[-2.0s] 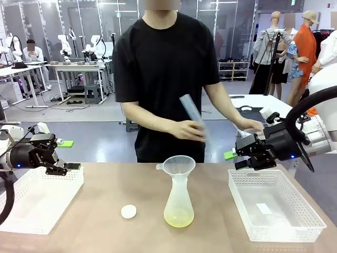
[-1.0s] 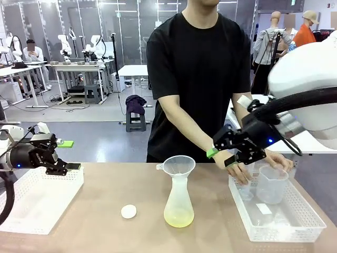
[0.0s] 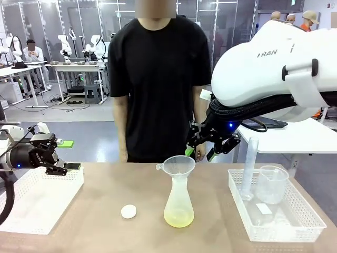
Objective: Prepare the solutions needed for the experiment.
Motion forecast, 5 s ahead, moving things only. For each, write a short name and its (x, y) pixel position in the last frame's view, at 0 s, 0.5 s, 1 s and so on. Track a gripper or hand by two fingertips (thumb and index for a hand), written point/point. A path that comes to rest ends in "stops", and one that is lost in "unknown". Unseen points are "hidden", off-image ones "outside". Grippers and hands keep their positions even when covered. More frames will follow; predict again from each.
clear plastic funnel: (178, 171) (178, 171) (178, 171) (178, 171) (178, 171) (178, 171) (179, 170) (177, 162) (175, 148) (179, 142) (208, 147)
hand on the right: (196, 157)/(198, 161) (192, 155)/(193, 159) (192, 154)/(194, 159) (193, 157)/(196, 162) (194, 158)/(197, 162) (195, 158)/(197, 162) (195, 158)/(197, 162) (194, 158)/(196, 163) (190, 160)/(193, 163) (189, 159)/(192, 163) (188, 158)/(191, 162)
robot's right gripper: (207, 159)/(188, 153) (207, 159)/(187, 154) (205, 168)/(186, 162) (202, 169)/(184, 163) (197, 170)/(186, 167) (191, 170)/(191, 170) (191, 169)/(190, 169) (190, 161)/(189, 161) (187, 148)/(186, 147) (190, 140)/(189, 140) (221, 145)/(220, 145)

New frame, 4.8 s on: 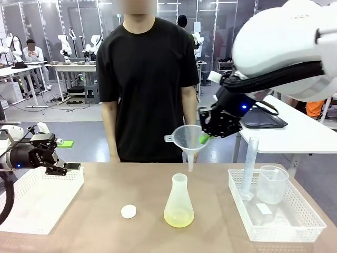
clear plastic funnel: (189, 142) (236, 155) (270, 170) (270, 187) (270, 209) (271, 211) (273, 212) stops
conical flask with yellow liquid: (179, 203) (179, 203) (179, 203) (179, 203) (179, 203) (175, 194) (171, 185) (168, 175) (173, 163) (172, 154) (166, 148)
white screw cap: (128, 211) (128, 211) (128, 211) (128, 211) (128, 211) (128, 211) (128, 211) (128, 211) (128, 211) (142, 179) (165, 124)
hand on the left: (120, 163)/(116, 169) (121, 164)/(117, 169) (122, 164)/(119, 170) (125, 163)/(122, 169) (128, 162)/(125, 168) (128, 162)/(125, 168) (129, 162)/(126, 168) (130, 167)/(126, 173) (135, 190)/(127, 200) (147, 170)/(141, 179) (162, 120)/(164, 126)
hand on the right: (188, 159)/(191, 163) (188, 158)/(190, 162) (189, 157)/(190, 161) (188, 155)/(190, 160) (176, 172)/(194, 184) (174, 165)/(183, 177) (171, 158)/(173, 170) (171, 150)/(166, 162) (177, 138)/(174, 149) (175, 131)/(172, 140) (170, 125)/(164, 134)
robot's right gripper: (204, 141)/(203, 141) (254, 154)/(253, 154) (283, 169)/(282, 169) (284, 187)/(283, 187) (285, 194)/(275, 190) (287, 195)/(270, 188) (288, 195)/(270, 187) (288, 195)/(270, 187) (264, 179)/(250, 168) (249, 165)/(245, 148) (240, 163)/(239, 145)

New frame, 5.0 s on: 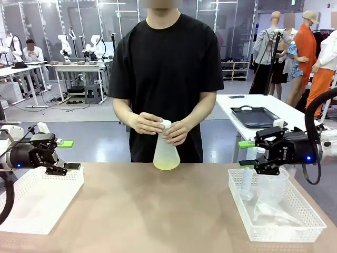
conical flask with yellow liquid: (166, 148) (164, 148) (171, 149) (168, 151) (159, 177) (153, 197) (152, 202) stops
white screw cap: (165, 124) (161, 125) (168, 126) (168, 129) (159, 153) (153, 173) (151, 179) stops
hand on the left: (162, 120)/(164, 126) (159, 121)/(155, 130) (167, 115)/(163, 128) (168, 125)/(167, 134) (163, 148)/(157, 158) (158, 167)/(150, 174) (148, 161)/(143, 165) (148, 152)/(146, 156) (157, 151)/(155, 154) (181, 150)/(179, 154) (211, 167)/(214, 175)
hand on the right: (170, 125)/(164, 134) (168, 124)/(160, 134) (175, 125)/(167, 136) (174, 128)/(166, 139) (183, 143)/(179, 150) (197, 152)/(197, 156) (198, 153)/(197, 156) (193, 150)/(193, 154) (192, 147)/(194, 151) (203, 144)/(203, 148) (218, 147)/(217, 152)
robot's left gripper: (73, 146)/(79, 165) (73, 146)/(79, 165) (73, 146)/(79, 165) (73, 146)/(79, 165) (73, 146)/(79, 165) (73, 146)/(79, 165) (73, 146)/(79, 165) (73, 146)/(79, 165) (86, 141)/(92, 159) (121, 133)/(126, 144) (130, 132)/(136, 139)

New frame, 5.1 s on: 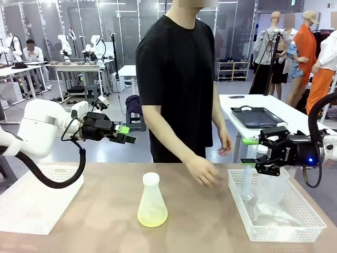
clear plastic funnel: (274, 214) (270, 209) (263, 194) (262, 162) (261, 129) (261, 112) (261, 113) stops
clear graduated cylinder: (250, 169) (248, 166) (245, 156) (245, 132) (245, 108) (246, 96) (246, 98) stops
clear plastic beaker: (272, 184) (270, 181) (265, 170) (262, 144) (258, 117) (257, 103) (256, 106) stops
white plastic basket: (274, 206) (271, 202) (264, 188) (261, 158) (258, 127) (257, 110) (257, 112) stops
hand on the left: (217, 171)/(221, 181) (249, 203)/(256, 218) (249, 196)/(253, 204) (252, 162)/(255, 170) (256, 128)/(257, 135) (258, 110)/(258, 116) (258, 112)/(257, 118) (259, 111)/(260, 117) (261, 113)/(262, 119) (263, 116)/(265, 122) (266, 122)/(268, 127)
hand on the right: (222, 148)/(220, 153) (232, 159)/(242, 162) (233, 153)/(241, 156) (234, 133)/(242, 134) (235, 112)/(242, 111) (236, 101)/(244, 99) (237, 103)/(244, 102) (238, 102)/(245, 102) (237, 102)/(244, 101) (236, 101)/(244, 99) outside
robot's left gripper: (129, 132)/(135, 140) (128, 133)/(135, 141) (138, 132)/(145, 135) (142, 149)/(153, 146) (141, 151)/(153, 146) (143, 155)/(156, 148) (139, 170)/(157, 160) (139, 172)/(157, 161) (140, 181)/(160, 171) (141, 189)/(164, 179) (144, 194)/(168, 186)

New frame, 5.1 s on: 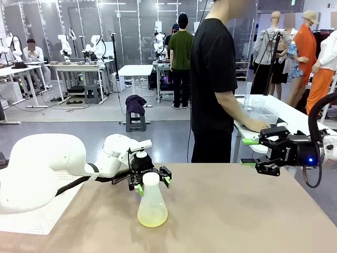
conical flask with yellow liquid: (152, 202) (152, 202) (151, 203) (149, 203) (149, 199) (142, 182) (125, 157) (97, 147) (68, 160) (56, 169) (42, 176)
white screw cap: (151, 179) (151, 179) (148, 179) (148, 178) (148, 176) (141, 159) (124, 134) (94, 125) (61, 137) (48, 148) (33, 155)
robot's left gripper: (144, 195)/(169, 187) (142, 198)/(167, 190) (146, 198)/(159, 194) (150, 196)/(155, 195) (149, 194)/(156, 193) (145, 175)/(151, 174) (129, 150)/(136, 149) (99, 136)/(105, 134) (69, 148)/(73, 145) (61, 158)/(64, 154) (46, 164)/(49, 160)

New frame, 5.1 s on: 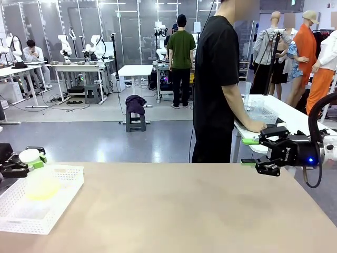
conical flask with yellow liquid: (39, 178) (36, 186) (38, 189) (39, 191) stops
white screw cap: (29, 156) (26, 164) (30, 168) (32, 169) stops
robot's left gripper: (45, 165)/(48, 161) (41, 173)/(44, 169) (45, 176)/(48, 172) (40, 181)/(49, 171) (29, 188)/(44, 171) (24, 189)/(40, 173) (24, 190)/(40, 173) (24, 190)/(40, 173) (5, 185)/(21, 169) outside/(8, 159) (5, 138)/(20, 149)

